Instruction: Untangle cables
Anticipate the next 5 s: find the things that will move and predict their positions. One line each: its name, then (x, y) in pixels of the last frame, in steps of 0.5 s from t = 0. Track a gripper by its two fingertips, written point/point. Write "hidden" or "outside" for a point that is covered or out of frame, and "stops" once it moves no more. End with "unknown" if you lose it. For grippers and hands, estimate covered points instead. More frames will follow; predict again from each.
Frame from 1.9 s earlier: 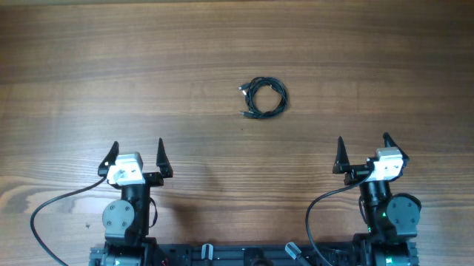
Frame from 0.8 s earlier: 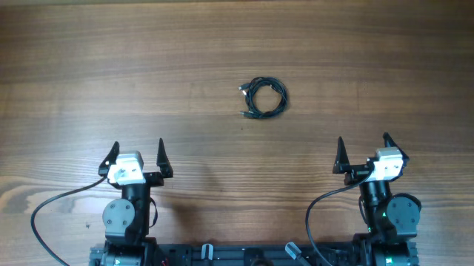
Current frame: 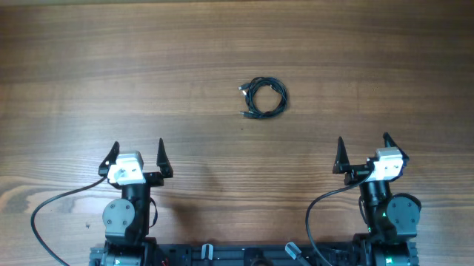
robot's left gripper: (119, 142)/(160, 139) (119, 142)/(160, 139) (119, 142)/(160, 139) (119, 142)/(160, 139) (119, 142)/(160, 139) (123, 142)/(164, 140) (129, 141)/(169, 141) (129, 147)/(169, 149) (125, 153)/(168, 160) (110, 140)/(143, 141) (107, 108)/(157, 112)

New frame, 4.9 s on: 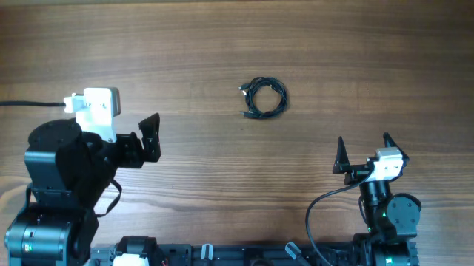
robot's left gripper: (108, 113)/(157, 116) (99, 55)/(153, 60) (106, 39)/(157, 48) (107, 42)/(157, 51) (108, 44)/(158, 52) (116, 46)/(165, 56) (122, 47)/(170, 59) (123, 48)/(170, 59) (123, 48)/(170, 59) (117, 46)/(166, 56) (137, 49)/(174, 56)
robot's right gripper: (341, 138)/(383, 134) (341, 138)/(383, 134) (341, 138)/(383, 134) (342, 137)/(381, 135) (351, 144)/(391, 144) (389, 148)/(442, 148) (375, 80)/(429, 77) (356, 70)/(404, 68) outside (395, 10)/(453, 12) (389, 76)/(443, 84)

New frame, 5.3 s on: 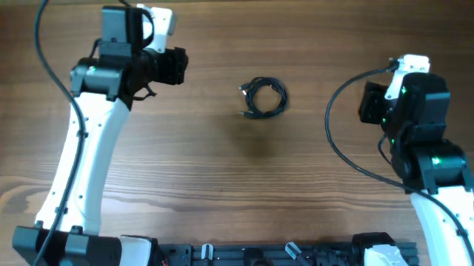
black cable bundle: (264, 98) (264, 98) (264, 98) (264, 98) (264, 98) (264, 98) (264, 99) (261, 91) (259, 67) (258, 81) (251, 109)
robot's left gripper: (163, 55)/(186, 60) (168, 53)/(206, 62) (216, 60)/(246, 72) (229, 66)/(256, 79) (240, 73)/(260, 83) (248, 80)/(264, 89) (253, 88)/(257, 90) (254, 90)/(254, 90) (257, 49)/(257, 49) (262, 40)/(263, 41) (224, 39)/(241, 45)
robot's right gripper: (368, 85)/(390, 88) (340, 84)/(381, 87) (332, 86)/(371, 90) (338, 90)/(376, 101) (338, 92)/(376, 102) (338, 92)/(376, 102) (338, 92)/(376, 102) (338, 93)/(376, 103) (333, 94)/(371, 101) (297, 98)/(326, 89) (302, 100)/(333, 98)

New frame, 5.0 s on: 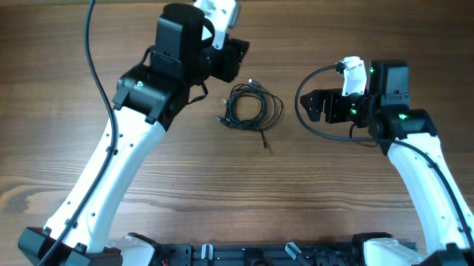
black cable bundle: (251, 109) (251, 109) (251, 109) (251, 109) (252, 109) (252, 110) (257, 93) (262, 78) (270, 91) (273, 92) (293, 101)
robot's left gripper: (227, 38)/(245, 45) (216, 59)/(234, 63) (222, 78)/(240, 83) (227, 90)/(241, 96) (233, 98)/(237, 100) (240, 97)/(240, 97) (250, 62)/(250, 62) (264, 59)/(264, 59) (274, 59)/(275, 59) (275, 59)/(275, 59) (227, 36)/(227, 36)
robot's right gripper: (302, 100)/(333, 97) (301, 104)/(335, 108) (310, 106)/(345, 112) (310, 106)/(344, 112) (310, 106)/(344, 112) (307, 108)/(342, 112) (285, 105)/(314, 100) (282, 85)/(304, 81) (278, 77)/(302, 74) (291, 77)/(291, 77) (318, 90)/(318, 90)

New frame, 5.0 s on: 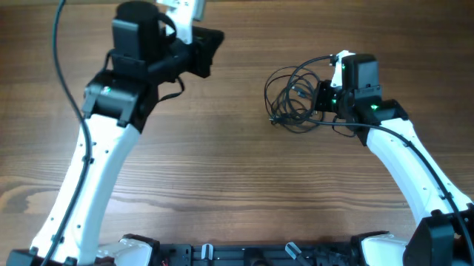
black cable bundle: (294, 101) (285, 98) (286, 96) (286, 96) (288, 97) (289, 100) (287, 104) (274, 101) (243, 87) (244, 95) (246, 95)
robot's left gripper: (223, 36)/(223, 36) (211, 53)/(231, 57) (247, 82)/(262, 87) (251, 87)/(263, 92) (273, 83)/(284, 90) (258, 69)/(276, 78) (270, 74)/(270, 74) (263, 50)/(263, 50) (254, 20)/(254, 20) (255, 17)/(255, 17) (255, 14)/(255, 15)
robot's right gripper: (319, 90)/(319, 90) (302, 76)/(302, 76) (308, 70)/(308, 70) (308, 68)/(308, 68) (308, 71)/(308, 71) (309, 72)/(309, 72) (303, 76)/(303, 76) (330, 84)/(338, 86) (298, 96)/(323, 96) (274, 112)/(289, 102) (262, 114)/(273, 100)

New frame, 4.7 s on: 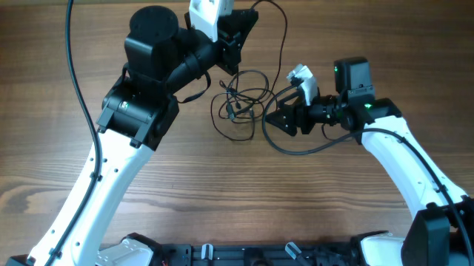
black cable bundle: (246, 95) (246, 95) (245, 94) (276, 109) (289, 100) (253, 81) (235, 92) (233, 102) (236, 111) stops
robot's left gripper: (255, 15)/(255, 15) (255, 14)/(255, 14) (253, 15)/(253, 15) (245, 40)/(245, 40) (201, 47)/(201, 47) (113, 33)/(114, 33) (77, 37)/(77, 37) (125, 36)/(136, 35) (199, 56)/(218, 58) (221, 83)/(239, 88) (218, 98)/(235, 103)
robot's right gripper: (267, 118)/(278, 104) (257, 112)/(268, 99) (261, 105)/(261, 105) (297, 94)/(298, 94) (394, 92)/(395, 92) (425, 111)/(425, 111) (438, 121)/(438, 121) (406, 106)/(406, 106) (390, 103)/(390, 103) (389, 105)/(389, 105) (388, 106)/(388, 107)

